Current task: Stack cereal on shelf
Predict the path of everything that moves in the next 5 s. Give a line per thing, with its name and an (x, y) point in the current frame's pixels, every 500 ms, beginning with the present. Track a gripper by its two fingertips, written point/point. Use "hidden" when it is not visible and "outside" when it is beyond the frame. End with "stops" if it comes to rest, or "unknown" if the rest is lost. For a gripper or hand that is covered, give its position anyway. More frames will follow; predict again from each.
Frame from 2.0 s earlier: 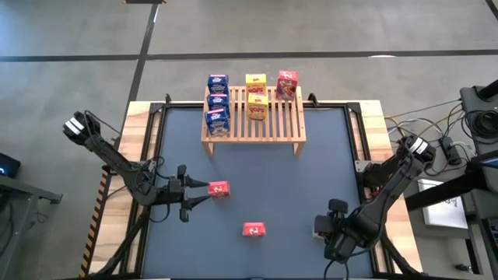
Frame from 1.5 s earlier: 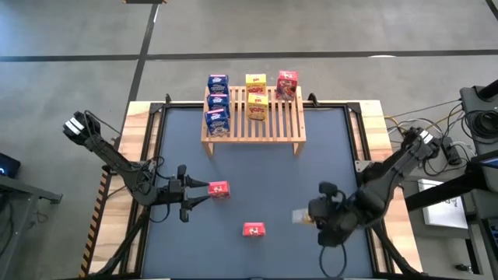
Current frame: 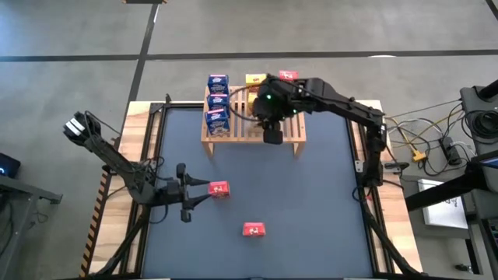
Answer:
yellow cereal box: (258, 117) (254, 125) (255, 125) (252, 125) (256, 122) stops

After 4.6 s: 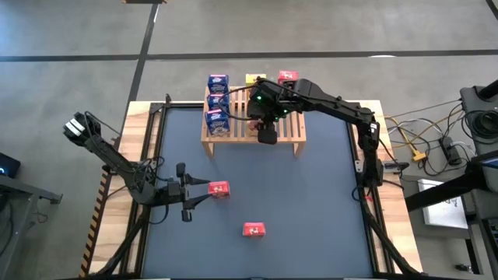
robot's left gripper: (210, 183)/(212, 194) (210, 183)/(212, 194) (210, 183)/(212, 194) (211, 184)/(212, 195) (213, 186)/(214, 197) (215, 187)/(217, 197) (216, 183)/(218, 194) (216, 185)/(218, 195) (217, 185)/(219, 196) (215, 194)/(215, 205) (208, 185)/(208, 197)
robot's right gripper: (256, 127)/(256, 118) (256, 129)/(257, 116) (261, 124)/(262, 110) (268, 140)/(267, 126) (265, 200)/(263, 186) (266, 201)/(264, 187) (261, 191)/(261, 178) (259, 193)/(258, 179) stops

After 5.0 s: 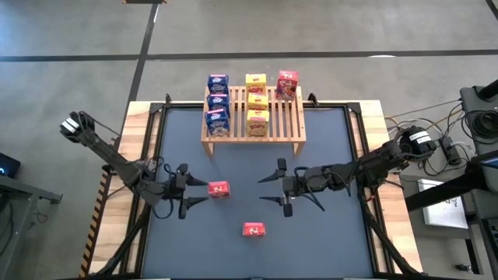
red cereal box: (219, 190) (219, 190) (219, 190) (219, 190) (219, 190) (219, 190) (221, 190) (220, 189) (223, 189) (227, 190) (229, 190)
robot's left gripper: (208, 185)/(208, 197) (205, 179)/(207, 195) (208, 182)/(212, 197) (211, 182)/(212, 196) (213, 184)/(215, 197) (216, 186)/(218, 196) (218, 187)/(219, 195) (218, 186)/(219, 194) (219, 185)/(220, 193) (224, 187)/(225, 196) (226, 185)/(227, 194)
robot's right gripper: (259, 196)/(258, 183) (258, 195)/(257, 181) (250, 199)/(248, 186) (249, 199)/(248, 186) (248, 196)/(247, 183) (248, 196)/(247, 183) (248, 196)/(247, 183) (248, 195)/(247, 182) (248, 192)/(248, 179) (247, 195)/(247, 176) (240, 201)/(239, 182)

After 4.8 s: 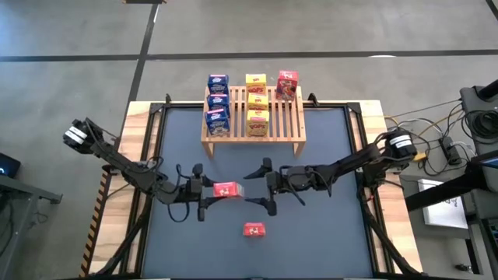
red cereal box: (229, 191) (229, 190) (228, 192) (228, 192) (234, 190) (262, 169) (288, 132) (290, 112) (291, 105) (287, 106) (286, 105)
robot's left gripper: (226, 186)/(227, 195) (226, 185)/(227, 195) (226, 188)/(227, 197) (226, 188)/(227, 197) (226, 186)/(227, 199) (214, 186)/(214, 200) (206, 180)/(205, 194) stops
robot's right gripper: (245, 198)/(244, 179) (234, 203)/(233, 184) (235, 200)/(234, 188) (235, 200)/(234, 190) (239, 199)/(238, 189) (265, 177)/(264, 166) (285, 141)/(286, 131) (288, 120)/(290, 111) (292, 114)/(292, 107) (287, 116)/(287, 108) (286, 115)/(286, 106)

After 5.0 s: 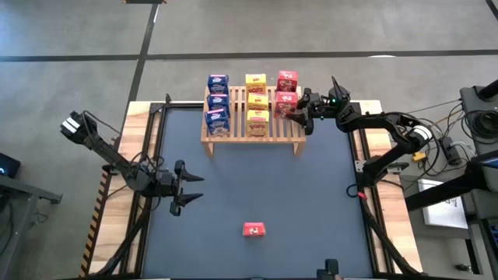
red cereal box: (254, 229) (254, 229) (254, 229) (254, 229) (254, 229) (254, 229) (254, 229) (254, 229) (254, 229) (254, 227) (254, 215)
robot's right gripper: (286, 115)/(286, 106) (290, 116)/(291, 106) (301, 117)/(302, 106) (299, 145)/(297, 134) (291, 194)/(287, 181) (271, 221)/(267, 208) (263, 234)/(259, 221) (263, 236)/(258, 220) (260, 238)/(256, 219) (259, 235)/(256, 221) (256, 228)/(254, 219)

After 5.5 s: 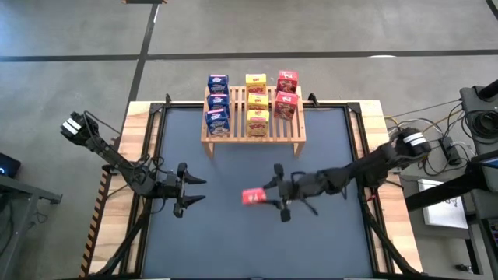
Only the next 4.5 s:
red cereal box: (254, 197) (276, 160) (293, 130) (290, 125) (288, 124) (292, 122) (296, 121) (301, 122) (301, 125) (295, 126)
robot's right gripper: (257, 201)/(256, 192) (288, 146)/(290, 137) (296, 132)/(297, 123) (293, 126)/(293, 117) (290, 126)/(291, 118) (291, 126)/(292, 116) (301, 122)/(304, 110) (296, 124)/(298, 115) (296, 124)/(297, 117) (288, 126)/(288, 119)

